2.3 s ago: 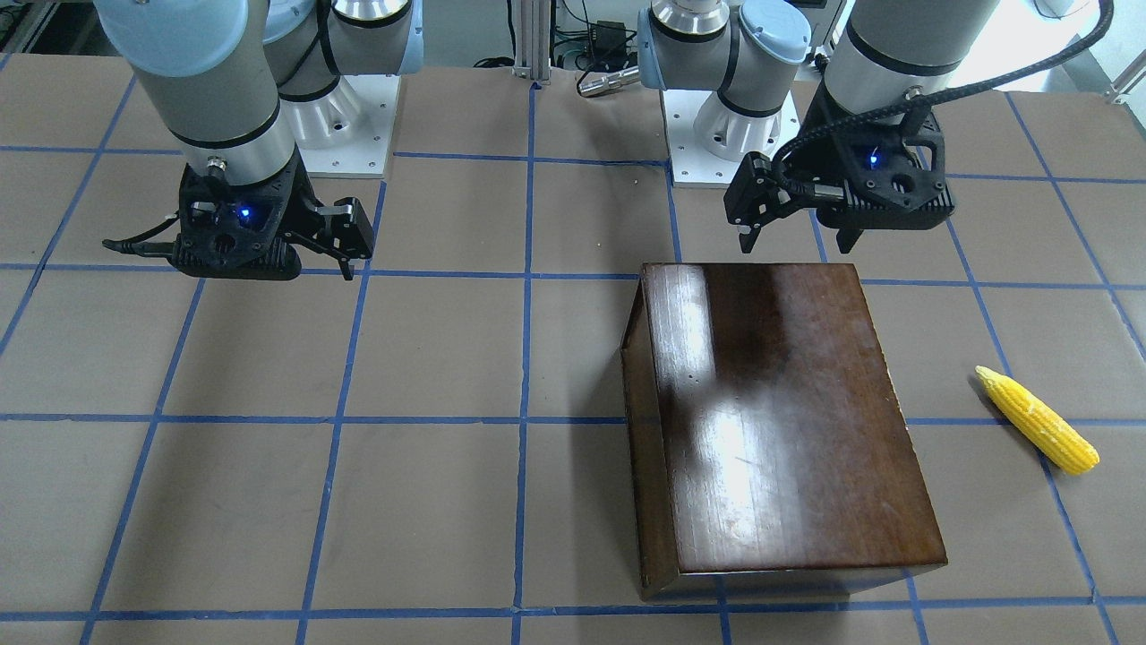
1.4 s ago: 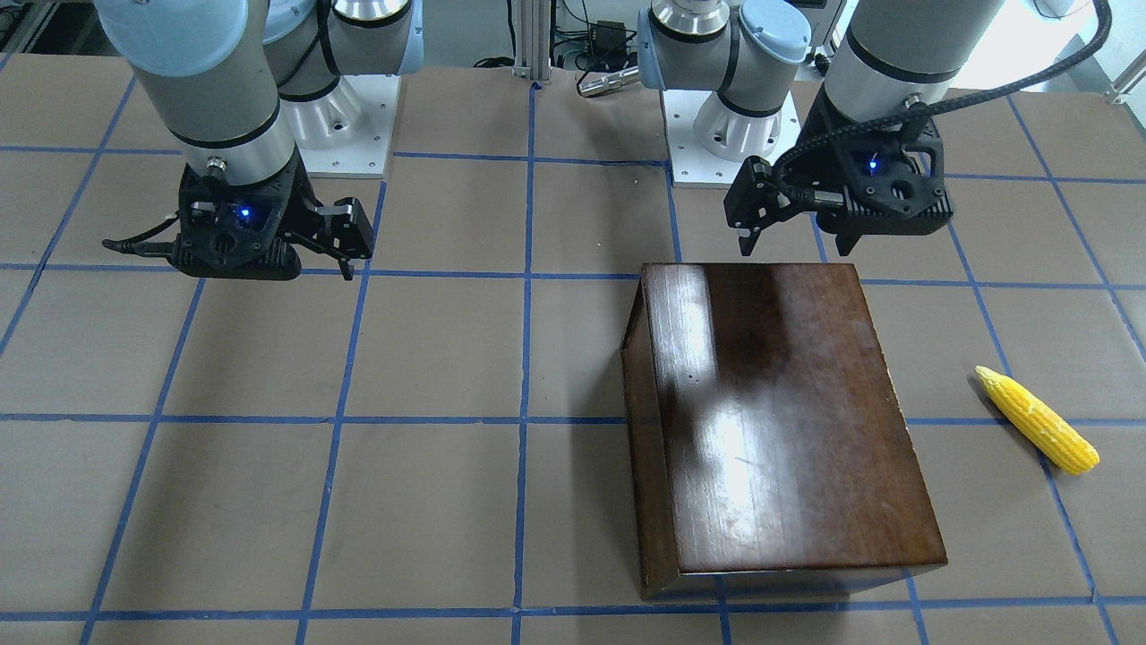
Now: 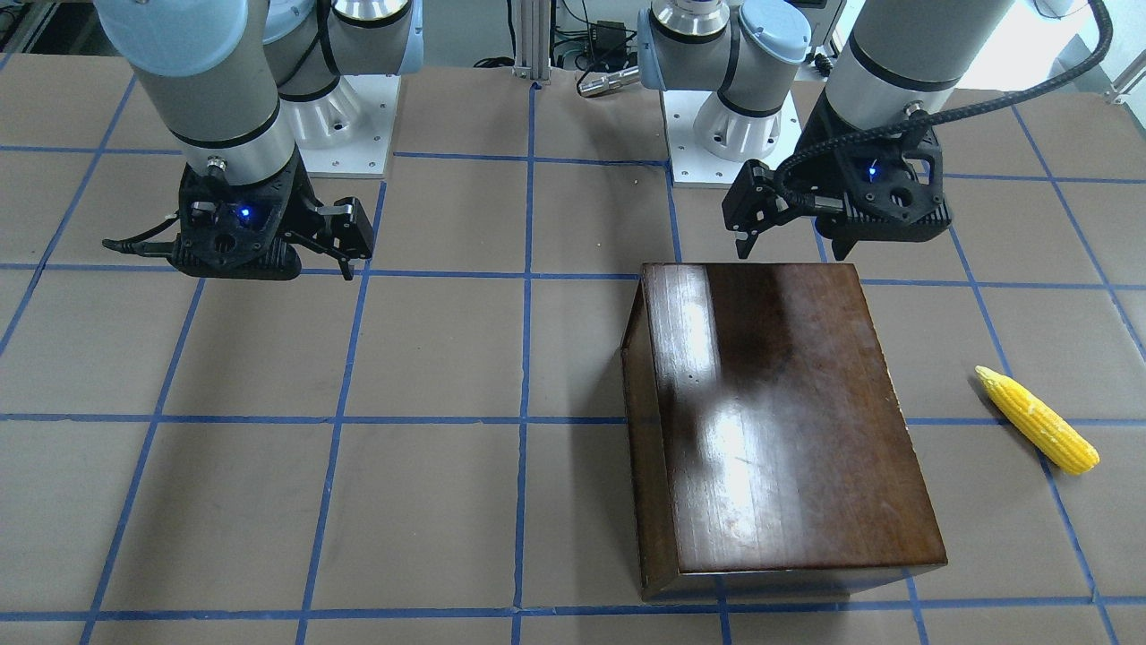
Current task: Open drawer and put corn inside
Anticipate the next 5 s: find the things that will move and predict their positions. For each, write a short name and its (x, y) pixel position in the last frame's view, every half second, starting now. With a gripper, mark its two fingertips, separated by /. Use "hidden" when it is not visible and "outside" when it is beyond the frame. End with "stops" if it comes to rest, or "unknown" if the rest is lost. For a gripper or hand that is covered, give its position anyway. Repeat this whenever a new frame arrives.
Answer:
robot's left gripper: (831, 254)/(744, 253) (881, 267)/(795, 263) (955, 283)/(871, 277) (992, 290)/(911, 283) (1018, 298)/(941, 293) (1014, 336)/(944, 332) (986, 369)/(921, 362) (966, 390)/(905, 378) (951, 404)/(894, 392) (945, 410)/(891, 397) (937, 415)/(885, 403)

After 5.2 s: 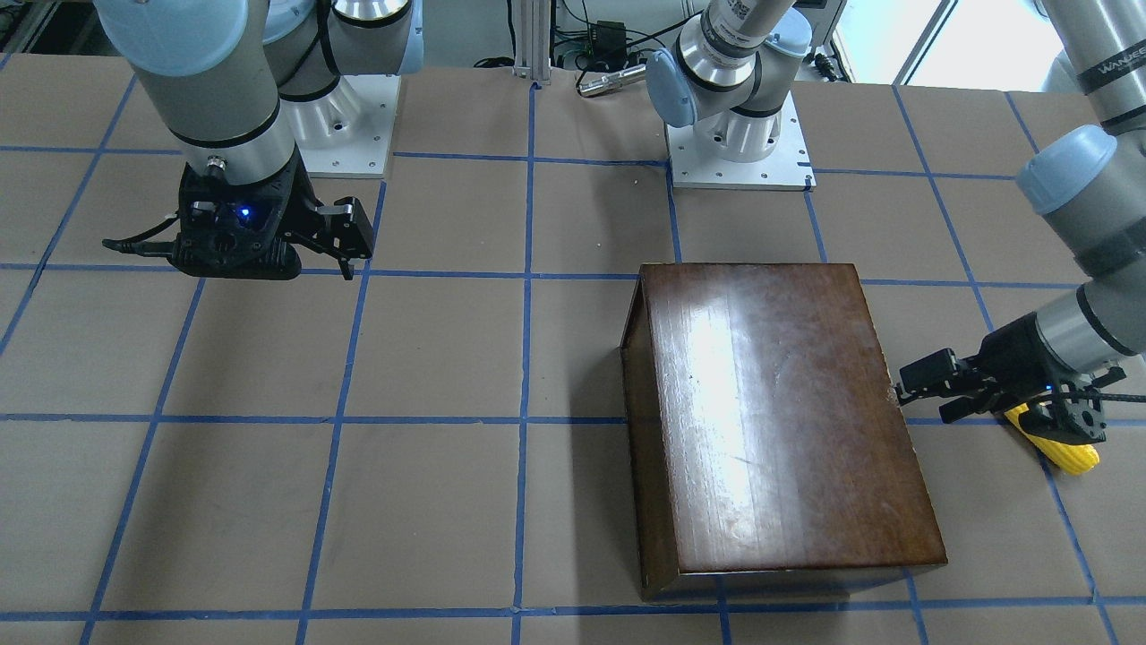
wooden drawer: hidden hidden hidden (877, 416) (893, 416) (906, 416) (916, 416) (926, 416) stops
robot's left gripper: (933, 416)/(883, 404) (925, 418)/(876, 406) (932, 420)/(882, 409) (953, 419)/(899, 410) (976, 416)/(918, 409) (992, 411)/(936, 406) (1006, 407)/(950, 403) (1021, 406)/(964, 403) (1029, 404)/(971, 400) (1083, 397)/(1020, 398) (1109, 400)/(1051, 408)

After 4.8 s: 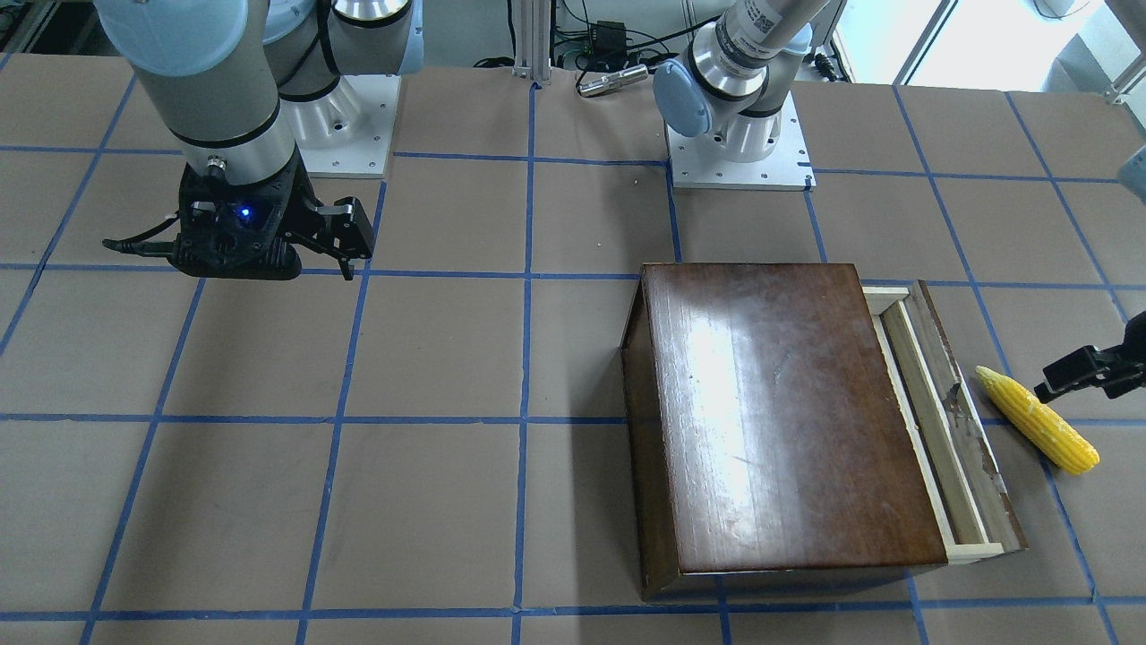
yellow corn cob: (1039, 421) (1039, 421) (1039, 421) (1042, 419) (1047, 418) (1063, 396) (1080, 372) (1062, 367) (975, 365) (954, 375) (945, 385)
robot's left gripper: (1106, 392)/(1046, 397) (1096, 414)/(1041, 423) (1081, 431)/(1028, 440) (1074, 433)/(1029, 440) (1059, 437)/(1039, 440) (1067, 422)/(1052, 424) (1089, 397)/(1071, 397) (1039, 388)/(1017, 385) (974, 395)/(953, 392) (960, 405)/(940, 403) (946, 411)/(927, 410)

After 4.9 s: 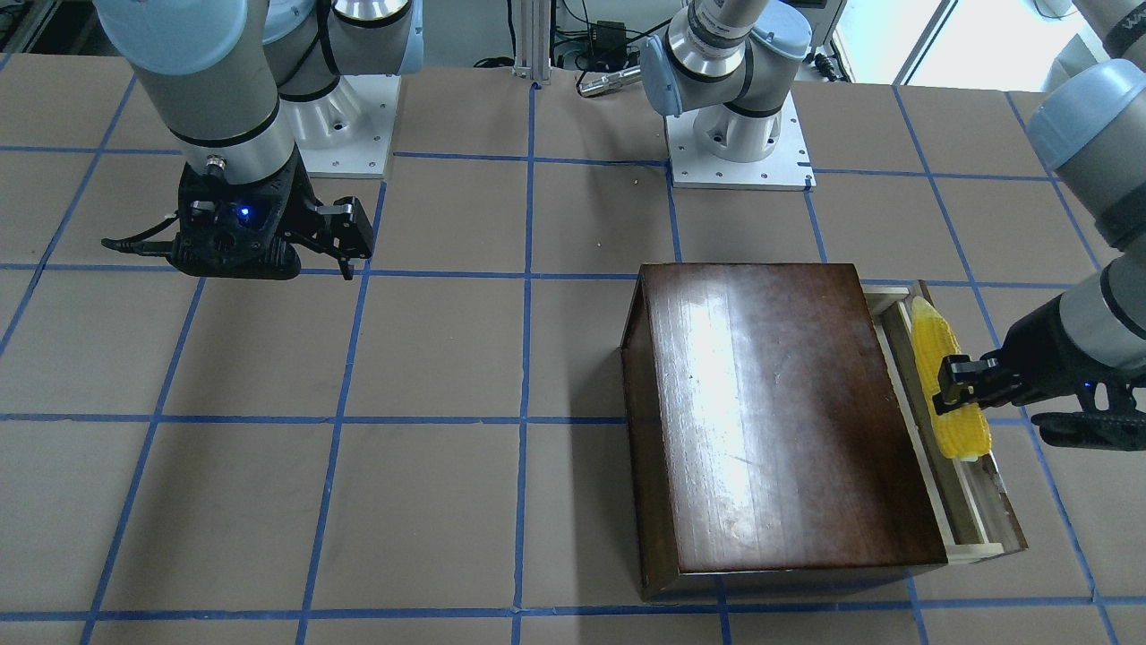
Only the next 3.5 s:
yellow corn cob: (949, 380) (931, 402) (915, 421) stops
robot's left gripper: (949, 410)/(930, 409) (952, 412)/(916, 410) (983, 406)/(910, 402) (970, 387)/(890, 382) (868, 342)/(782, 337) (805, 284)/(718, 277) (813, 247)/(724, 240) (815, 242)/(726, 236)

